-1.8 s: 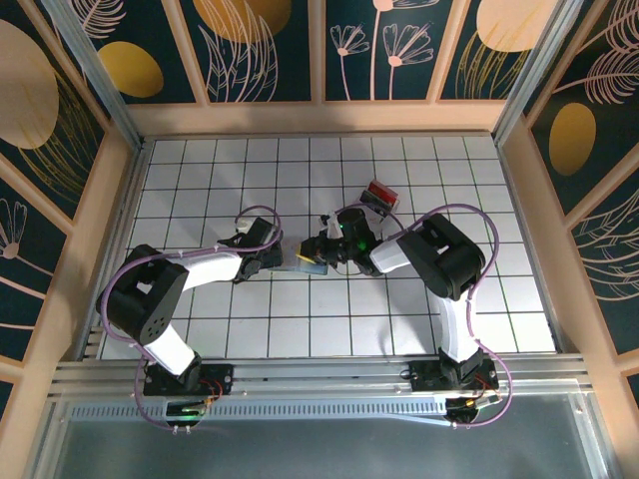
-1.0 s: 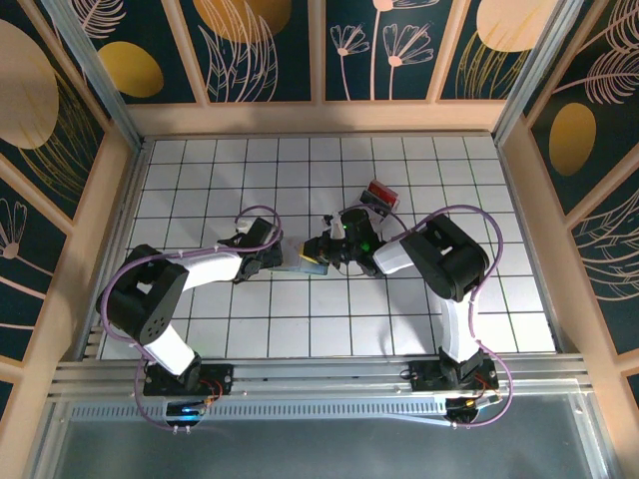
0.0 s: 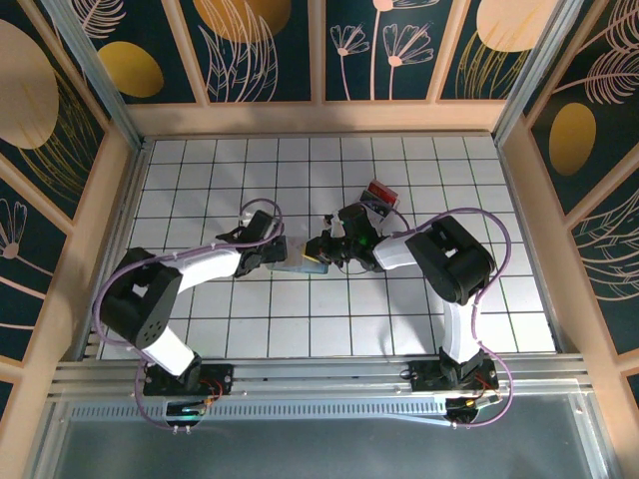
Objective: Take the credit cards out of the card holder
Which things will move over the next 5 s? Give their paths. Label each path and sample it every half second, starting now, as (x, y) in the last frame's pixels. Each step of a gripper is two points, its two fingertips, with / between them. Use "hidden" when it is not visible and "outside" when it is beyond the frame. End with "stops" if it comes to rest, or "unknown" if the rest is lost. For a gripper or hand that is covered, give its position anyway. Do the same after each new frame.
pale pink credit card: (295, 252) (297, 250) (298, 249) (301, 246) (316, 241) (339, 224) (364, 209) (367, 215) (367, 217) stops
robot's right gripper: (302, 251)/(302, 251) (298, 246)/(301, 247) (297, 244)/(298, 244) (299, 242)/(300, 242) (310, 240)/(310, 240) (333, 218)/(333, 218) (364, 190)/(364, 190) (367, 196)/(367, 195) (365, 203)/(366, 203) (365, 213)/(365, 212) (361, 213)/(366, 210)

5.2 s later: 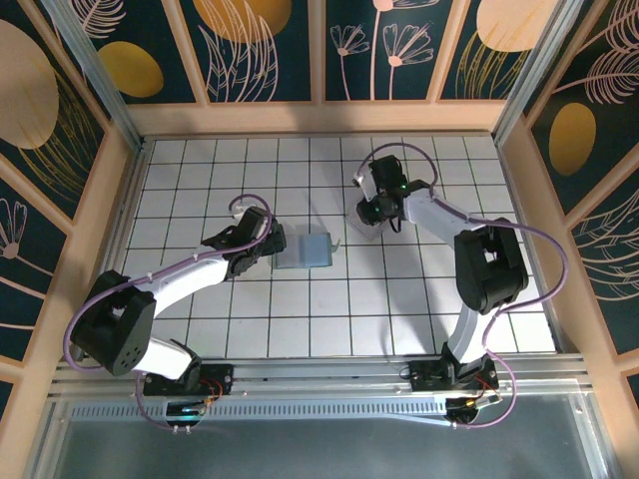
blue-green card holder: (303, 250) (303, 250) (303, 250) (303, 250) (303, 250) (309, 261) (317, 268) (322, 267) stops
pale pink credit card: (289, 250) (289, 250) hidden hidden hidden (301, 269) (305, 269) (311, 268) stops
robot's left gripper: (242, 237)/(275, 228) (227, 240)/(259, 225) (206, 253)/(234, 232) (199, 254)/(227, 231) (199, 255)/(227, 232) (205, 251)/(233, 230) (210, 246)/(239, 226) (210, 246)/(239, 226) (212, 244)/(243, 226) (250, 245)/(285, 239) (266, 255)/(301, 255)
robot's right gripper: (361, 210)/(368, 205) (337, 208)/(347, 205) (279, 249)/(299, 241) (273, 255)/(294, 246) (278, 255)/(290, 249) (289, 260)/(294, 258) (300, 272)/(310, 268) (307, 265)/(321, 258) (321, 262)/(336, 257) (339, 262)/(353, 258) (351, 241)/(359, 241)

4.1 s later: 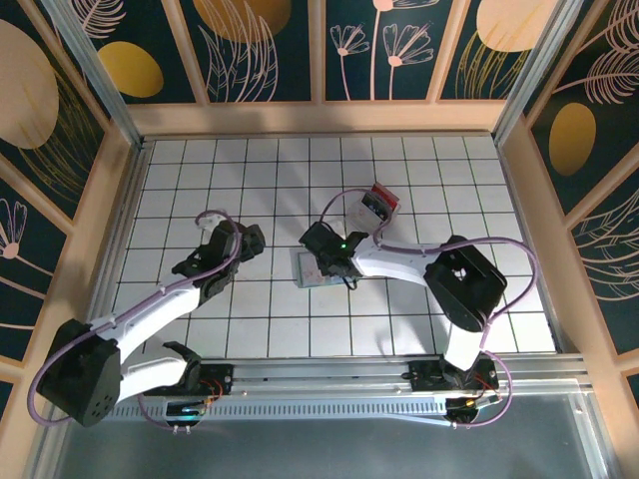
robot's left gripper: (220, 242)/(251, 226) (257, 248)/(292, 245) (266, 256)/(300, 256) (266, 264)/(300, 264) stops
robot's right gripper: (325, 261)/(340, 256) (342, 259)/(355, 256) (345, 240)/(353, 240) (324, 261)/(331, 261) (317, 265)/(323, 265) (313, 266)/(321, 266) (311, 267)/(319, 267) (310, 264)/(316, 264) (308, 258)/(313, 258) (317, 259)/(319, 260) (320, 257)/(321, 257)

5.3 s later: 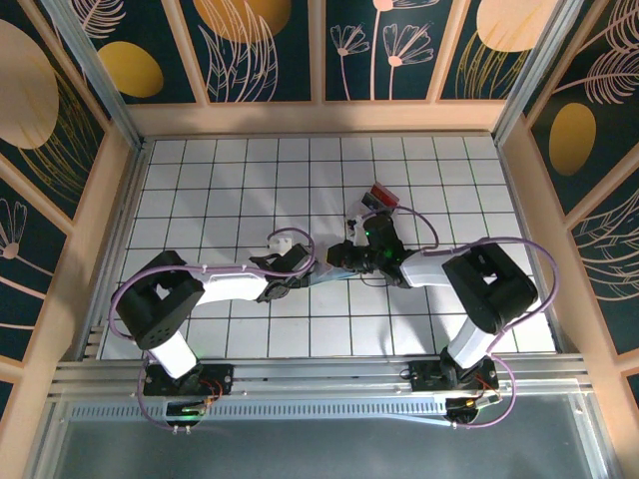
blue-green card holder: (326, 263) (321, 260) (317, 257) (308, 256) (306, 255) (306, 255) (305, 255) (302, 254) stops
pale pink credit card: (324, 258) (337, 247) (350, 235) (360, 220) stops
robot's left gripper: (266, 267)/(300, 264) (266, 266)/(299, 263) (255, 258)/(288, 254) (239, 253)/(273, 250) (240, 239)/(275, 237) (256, 249)/(292, 251) (256, 256)/(290, 258) (249, 252)/(283, 252) (248, 248)/(283, 248) stops
robot's right gripper: (323, 255)/(325, 255) (335, 249)/(335, 249) (348, 234)/(348, 234) (361, 215)/(361, 215) (372, 207)/(372, 207) (371, 207)/(372, 207) (370, 209)/(370, 209) (371, 209)/(371, 209) (369, 205)/(369, 205) (368, 208)/(368, 208) (365, 211)/(365, 210)

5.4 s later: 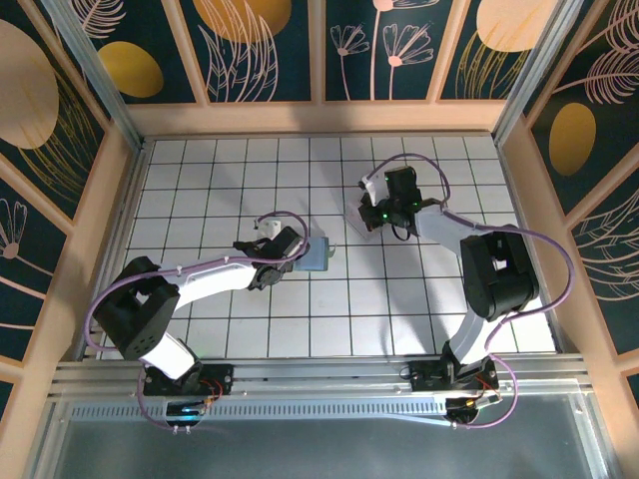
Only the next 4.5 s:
robot's left gripper: (245, 246)/(281, 245) (244, 246)/(280, 245) (244, 244)/(279, 243) (243, 243)/(278, 242) (243, 243)/(278, 242) (233, 235)/(269, 230) (190, 235)/(226, 222) (157, 238)/(191, 219) (149, 238)/(186, 222) (171, 228)/(209, 222)
robot's right gripper: (360, 207)/(360, 207) (360, 207)/(360, 207) (364, 211)/(364, 211) (362, 213)/(362, 213) (361, 216)/(366, 212) (379, 192)/(390, 186) (424, 193)/(458, 195) (447, 206)/(485, 219) (452, 215)/(490, 227) (452, 211)/(490, 222)

